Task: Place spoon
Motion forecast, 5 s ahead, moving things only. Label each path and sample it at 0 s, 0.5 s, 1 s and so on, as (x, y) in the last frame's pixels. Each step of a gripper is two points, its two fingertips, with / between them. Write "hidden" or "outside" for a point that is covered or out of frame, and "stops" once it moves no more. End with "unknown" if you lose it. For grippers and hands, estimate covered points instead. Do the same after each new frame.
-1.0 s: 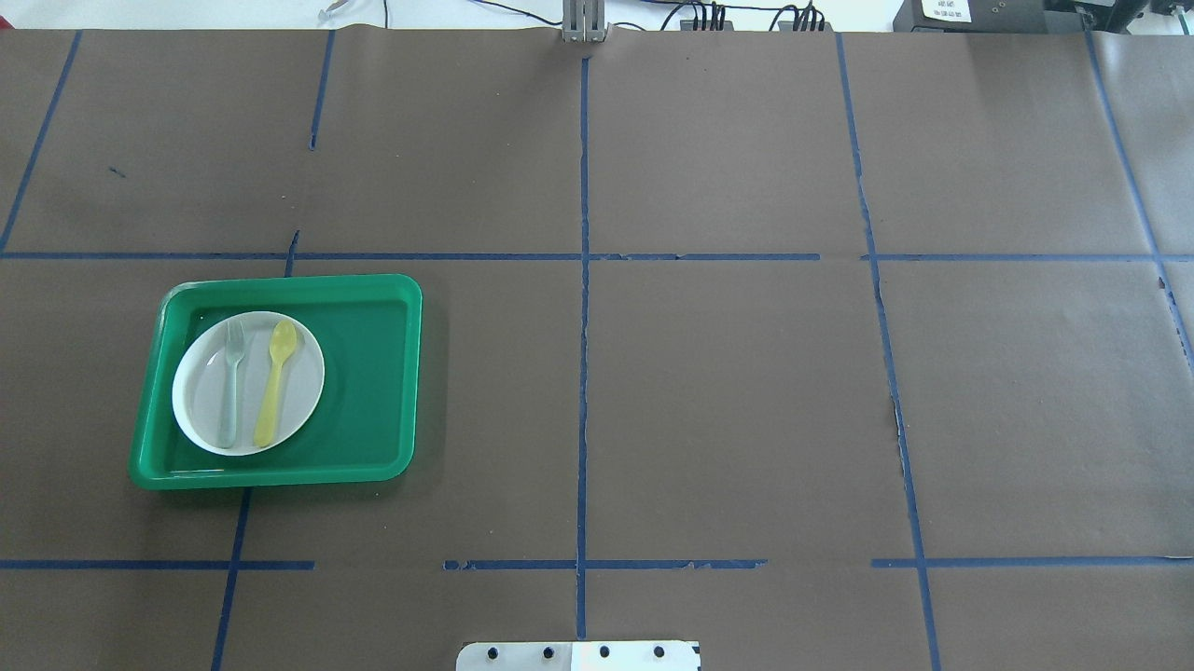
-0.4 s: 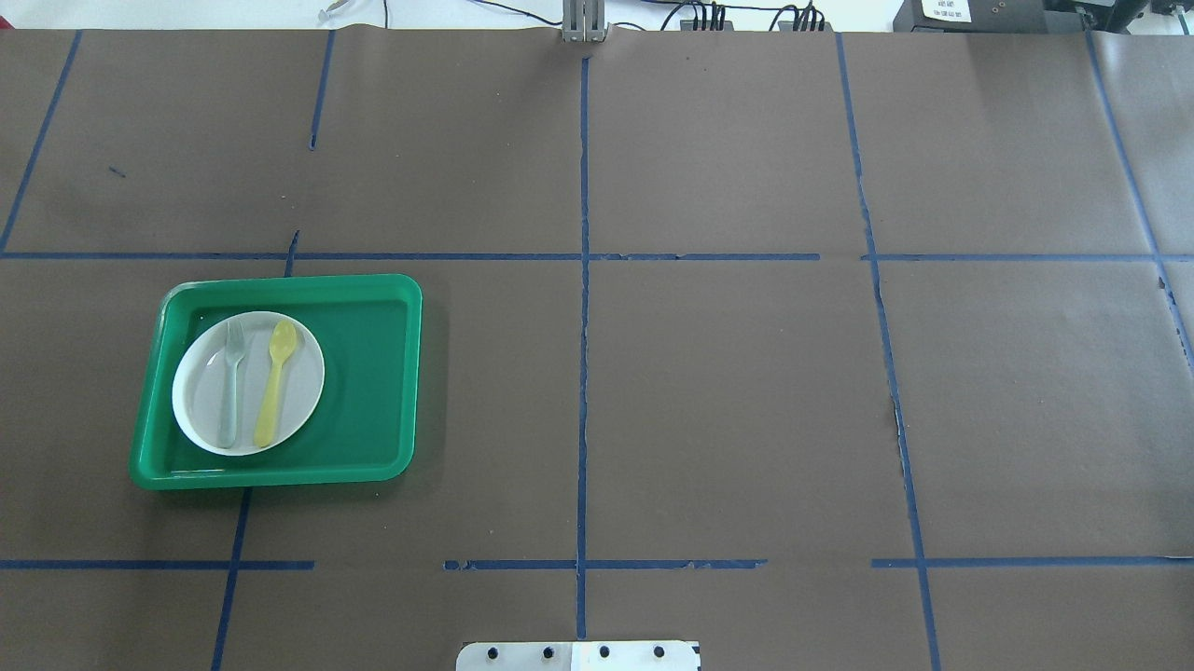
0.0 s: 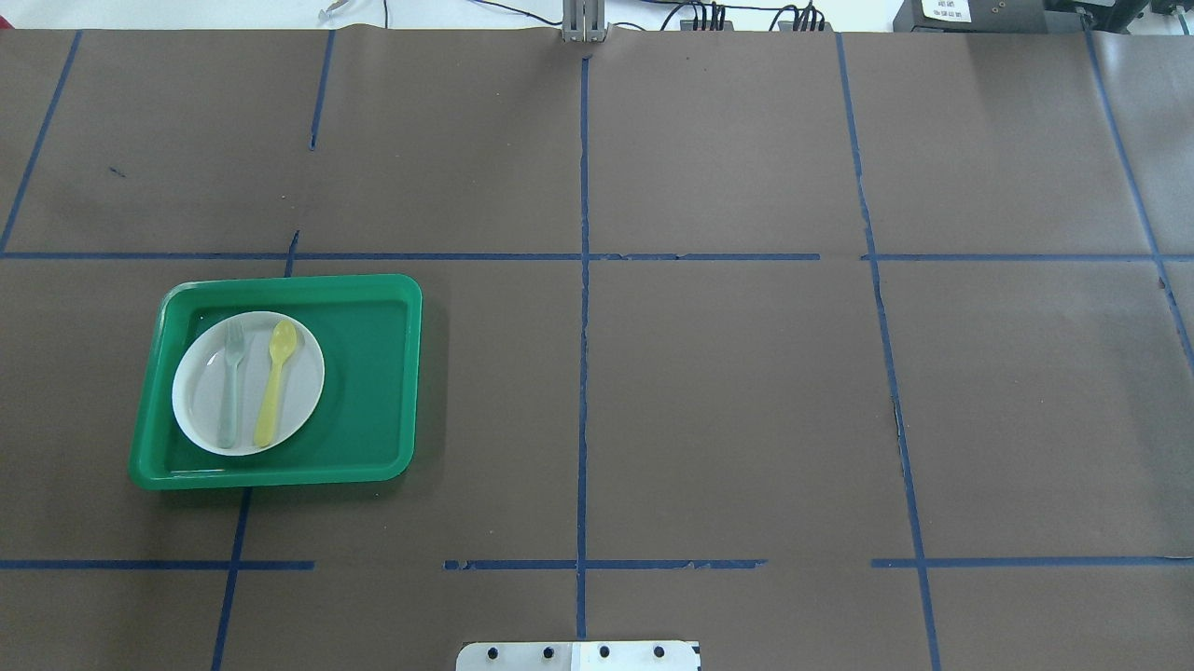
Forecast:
robot's left gripper: outside outside (100, 276)/(169, 281) (198, 327)/(265, 329) (228, 359)/(288, 363) (251, 373)/(292, 377) (258, 380)/(299, 384) (261, 383)/(295, 386) (263, 384)/(290, 387) (269, 385)/(281, 386) (277, 377)/(290, 377)

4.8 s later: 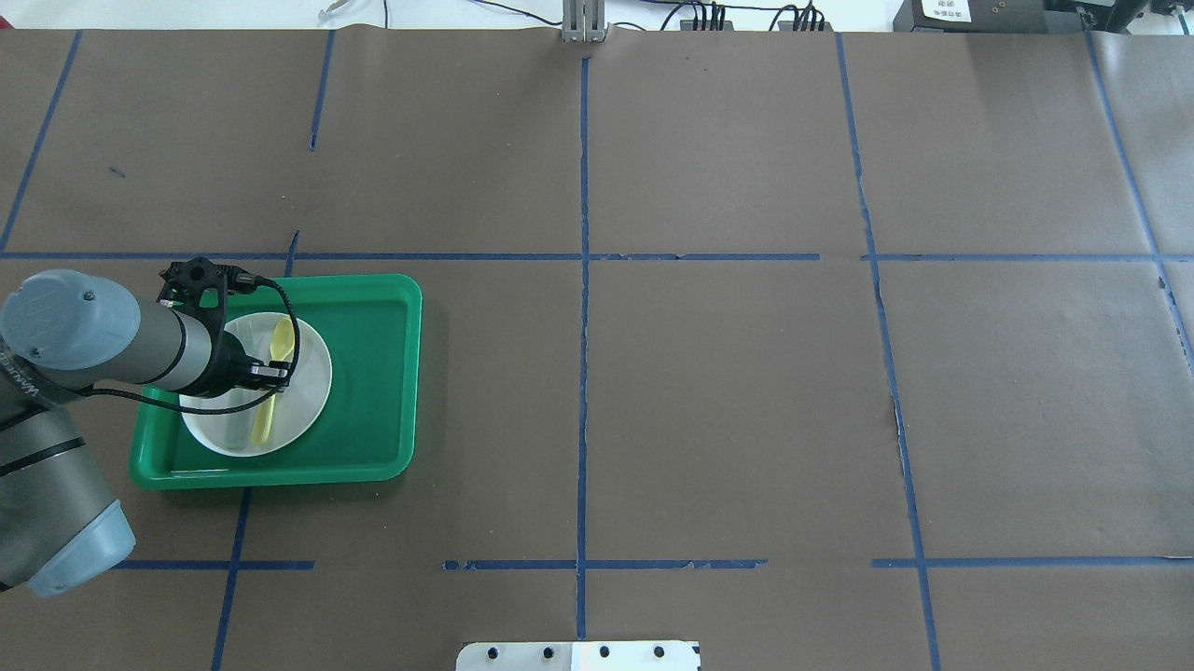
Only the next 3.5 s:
yellow plastic spoon: (272, 376) (325, 372) (364, 372) (372, 380) stops
robot's left gripper: (271, 380)/(283, 381) (322, 365)/(335, 364) (362, 380)/(374, 379) (358, 387)/(389, 384) (345, 367)/(389, 365) (199, 280)/(273, 288) outside outside

